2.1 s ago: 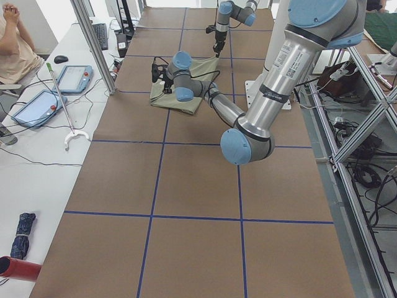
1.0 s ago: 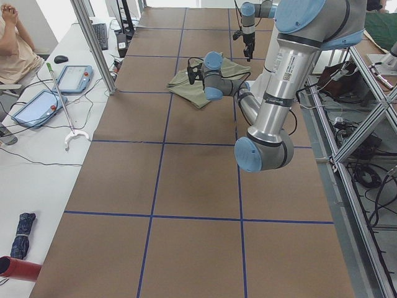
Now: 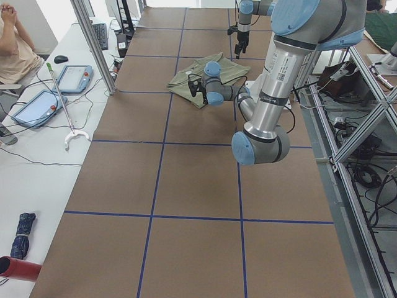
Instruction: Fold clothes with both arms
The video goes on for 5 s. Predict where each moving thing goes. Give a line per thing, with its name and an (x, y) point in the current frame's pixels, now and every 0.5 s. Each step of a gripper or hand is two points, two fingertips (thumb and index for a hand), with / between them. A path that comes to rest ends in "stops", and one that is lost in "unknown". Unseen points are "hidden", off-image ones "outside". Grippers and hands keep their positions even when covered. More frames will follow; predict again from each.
olive green shirt: (207, 79) (207, 79) (207, 79) (205, 81) (200, 88) (194, 93) (188, 94) (183, 96) stops
human hand on the left: (5, 9)/(11, 6) (5, 8)/(10, 5) (5, 7)/(10, 4) (5, 7)/(10, 4) (7, 8)/(12, 5) (9, 9)/(14, 6) (9, 8)/(14, 5) (9, 8)/(14, 3) (8, 5)/(14, 2) (10, 5)/(16, 2) (12, 6)/(19, 2)
human hand on the right: (7, 9)/(2, 6) (7, 8)/(2, 5) (7, 8)/(3, 4) (8, 7)/(4, 3) (9, 6)/(6, 2) (11, 5)/(7, 1) (12, 6)/(9, 2) (12, 6)/(11, 2) (11, 6)/(8, 2) (13, 6)/(10, 2) (15, 7)/(15, 3)
robot's left gripper: (204, 103)/(201, 92) (201, 107)/(198, 98) (200, 109)/(197, 102) (196, 108)/(196, 108) (172, 115)/(172, 114) (144, 111)/(144, 110) (137, 106)/(137, 105) (146, 105)/(147, 95) (156, 106)/(156, 96) (159, 108)/(159, 98) (159, 110)/(160, 100)
robot's right gripper: (238, 59)/(244, 54) (232, 61)/(238, 56) (230, 61)/(236, 56) (229, 61)/(235, 57) (228, 61)/(235, 57) (223, 63)/(230, 60) (220, 64)/(227, 62) (218, 68)/(224, 65) (221, 76)/(223, 68) (222, 80)/(219, 71) (218, 84)/(214, 75)

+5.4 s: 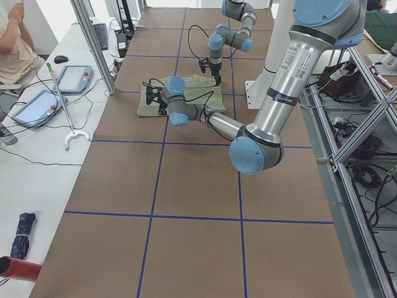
human hand on the right: (17, 8)/(18, 4) (15, 8)/(14, 3) (15, 8)/(13, 3) (16, 8)/(13, 4) (16, 6)/(17, 2) (15, 7)/(14, 2) (14, 7)/(11, 3) (15, 8)/(10, 4) (16, 8)/(12, 4) (15, 7)/(11, 3) (14, 6)/(9, 2)
robot's right gripper: (218, 86)/(214, 76) (218, 86)/(214, 77) (218, 77)/(214, 67) (220, 71)/(216, 62) (213, 78)/(209, 68) (209, 83)/(205, 73) (209, 84)/(206, 76) (210, 85)/(208, 81) (209, 80)/(209, 79) (213, 77)/(213, 77) (213, 78)/(212, 73)

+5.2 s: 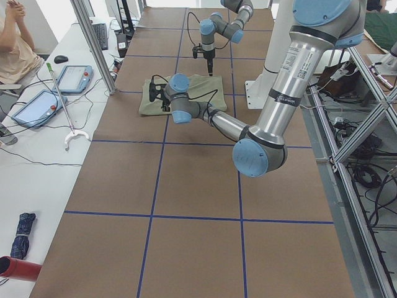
robot's left gripper: (163, 108)/(163, 98) (163, 108)/(163, 98) (163, 107)/(163, 97) (163, 107)/(163, 97) (163, 107)/(163, 97) (163, 107)/(163, 97) (163, 107)/(163, 96) (163, 107)/(163, 97) (164, 106)/(163, 96) (183, 100)/(181, 90) (210, 104)/(206, 95)
robot's right gripper: (211, 76)/(211, 69) (210, 79)/(215, 72) (213, 81)/(219, 75) (214, 83)/(220, 77) (214, 83)/(219, 77) (213, 83)/(219, 77) (214, 84)/(218, 79) (216, 82)/(217, 81) (216, 80)/(216, 79) (217, 79)/(218, 78) (220, 78)/(220, 78)

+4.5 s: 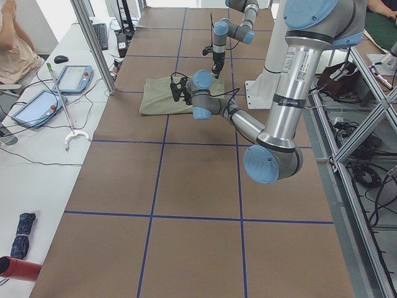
human hand on the left: (7, 2)/(13, 1) (8, 6)/(13, 4) (8, 9)/(13, 8) (9, 12)/(14, 12) (9, 13)/(14, 12) (9, 13)/(14, 12) (9, 13)/(14, 12) (11, 14)/(16, 12) (15, 15)/(21, 12) (20, 17)/(25, 13) (21, 19)/(27, 17)
human hand on the right: (11, 6)/(9, 1) (11, 6)/(8, 2) (11, 7)/(8, 4) (11, 8)/(7, 5) (11, 8)/(8, 5) (11, 9)/(8, 6) (11, 9)/(8, 6) (13, 9)/(11, 5) (16, 8)/(15, 5) (20, 8)/(19, 4) (21, 9)/(21, 5)
robot's left gripper: (186, 100)/(183, 90) (211, 105)/(207, 96) (222, 110)/(218, 101) (230, 111)/(226, 104) (230, 112)/(227, 107) (229, 111)/(228, 109) (229, 105)/(229, 104) (233, 90)/(232, 90) (230, 75)/(230, 75) (205, 75)/(205, 75) (185, 83)/(185, 82)
robot's right gripper: (217, 79)/(218, 78) (220, 78)/(220, 78) (221, 78)/(221, 77) (221, 78)/(221, 77) (221, 77)/(221, 77) (221, 78)/(221, 77) (222, 78)/(222, 77) (228, 75)/(228, 75) (221, 68)/(222, 68) (205, 63)/(205, 63) (189, 66)/(189, 66)

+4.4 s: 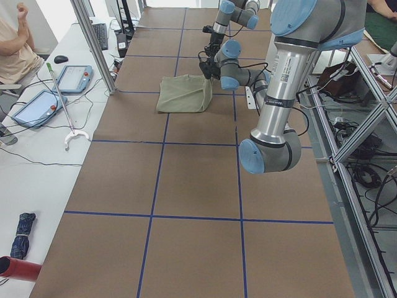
human hand on the left: (19, 16)/(25, 12) (21, 18)/(27, 16) (23, 21)/(29, 20) stops
robot's left gripper: (210, 74)/(210, 74) (189, 81)/(189, 81) (175, 87)/(175, 87) (160, 99)/(159, 98) (150, 110)/(148, 98) (150, 114)/(150, 99) (154, 118)/(156, 103) (153, 122)/(154, 106) stops
robot's right gripper: (209, 63)/(209, 63) (191, 65)/(192, 65) (179, 70)/(180, 70) (171, 73)/(172, 73) (160, 69)/(165, 65) (156, 55)/(162, 51) (161, 53)/(166, 49) (174, 67)/(176, 66) (177, 78)/(177, 78) (175, 83)/(175, 83) (163, 78)/(163, 78)

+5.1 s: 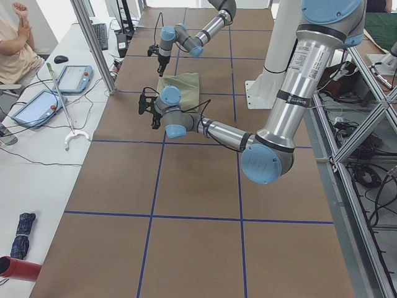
human hand on the right: (17, 9)/(14, 4) (17, 9)/(15, 4) (18, 9)/(15, 4) (18, 9)/(17, 5) (20, 10)/(18, 5) (21, 11)/(20, 6) (23, 11)/(23, 6) (25, 11)/(25, 7) (27, 12)/(28, 7) (29, 13)/(31, 8) (22, 11)/(23, 6)
robot's left gripper: (153, 125)/(155, 109) (152, 129)/(155, 113) (145, 146)/(152, 131) (140, 161)/(150, 145) (143, 180)/(154, 161) (148, 190)/(158, 170) (148, 196)/(158, 177) (152, 208)/(160, 187) (159, 208)/(167, 187) (169, 212)/(174, 190) (176, 211)/(179, 189)
robot's right gripper: (161, 77)/(161, 77) (154, 64)/(154, 64) (158, 41)/(158, 41) (165, 12)/(165, 12) (179, 6)/(179, 6) (185, 6)/(185, 4) (186, 5)/(187, 0) (191, 6)/(191, 1) stops

